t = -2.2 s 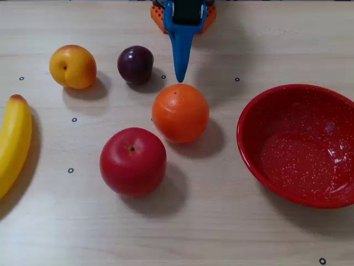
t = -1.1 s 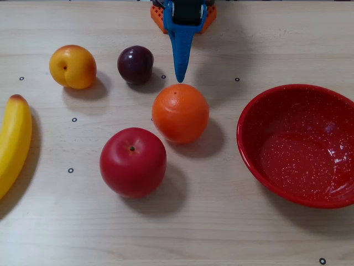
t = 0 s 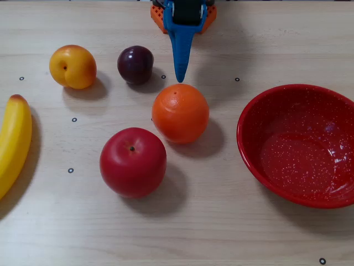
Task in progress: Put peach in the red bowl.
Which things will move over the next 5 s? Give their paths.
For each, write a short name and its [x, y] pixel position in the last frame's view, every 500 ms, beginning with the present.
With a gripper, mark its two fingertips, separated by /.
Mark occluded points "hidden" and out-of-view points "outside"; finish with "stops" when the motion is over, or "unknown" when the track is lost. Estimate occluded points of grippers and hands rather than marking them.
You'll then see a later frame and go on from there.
blue robot gripper: [180, 81]/[180, 78] [180, 81]/[180, 78] [180, 82]/[180, 78] [178, 63]/[178, 60] [174, 28]/[174, 25] [144, 12]/[144, 10] [98, 12]/[100, 10] [69, 19]/[73, 17] [66, 29]/[72, 12] [62, 33]/[69, 4] [65, 41]/[72, 11]

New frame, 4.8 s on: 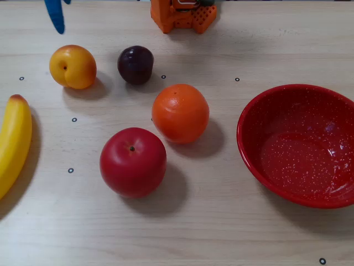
blue robot gripper: [61, 33]/[68, 3] [71, 53]/[78, 22] [63, 58]/[72, 28] [61, 67]/[71, 36] [65, 78]/[75, 47] [69, 83]/[76, 51] [69, 89]/[76, 55] [72, 90]/[78, 56] stops

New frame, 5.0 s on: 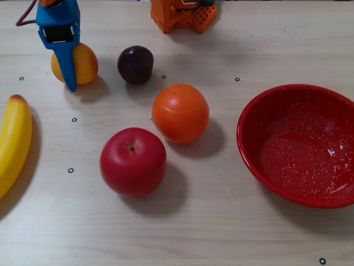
yellow-orange peach: [75, 64] [74, 63] [70, 57] [59, 53] [80, 65] [163, 76] [252, 59] [298, 76] [317, 118] [313, 134] [303, 139]
blue robot gripper: [74, 91]/[78, 57] [74, 90]/[78, 56] [70, 85]/[73, 50] [60, 83]/[62, 46] [84, 98]/[77, 59] [184, 107]/[142, 70] [292, 86]/[217, 60] [338, 104]/[265, 83] [353, 145]/[287, 122] [347, 161]/[284, 134] [334, 165]/[276, 136]

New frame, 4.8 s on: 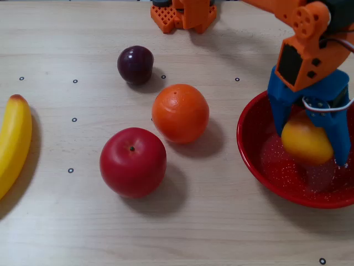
yellow-orange peach: [308, 138] [296, 140] [293, 138] [296, 142] [298, 142] stops
blue robot gripper: [341, 165]/[280, 136] [324, 166]/[269, 135] [325, 159]/[266, 130] [327, 159]/[265, 130] [344, 151]/[271, 126] [353, 101]/[284, 95] [341, 77]/[275, 71] [261, 40]/[232, 37] outside outside [178, 3]/[179, 1]

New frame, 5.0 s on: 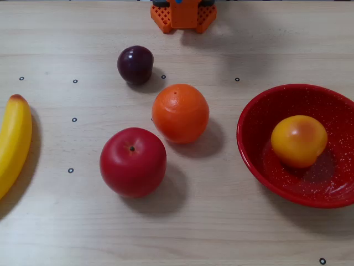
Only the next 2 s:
blue robot gripper: [178, 3]/[179, 1] [180, 39]/[180, 37] [181, 57]/[181, 54] [181, 76]/[181, 72] [181, 80]/[181, 76]

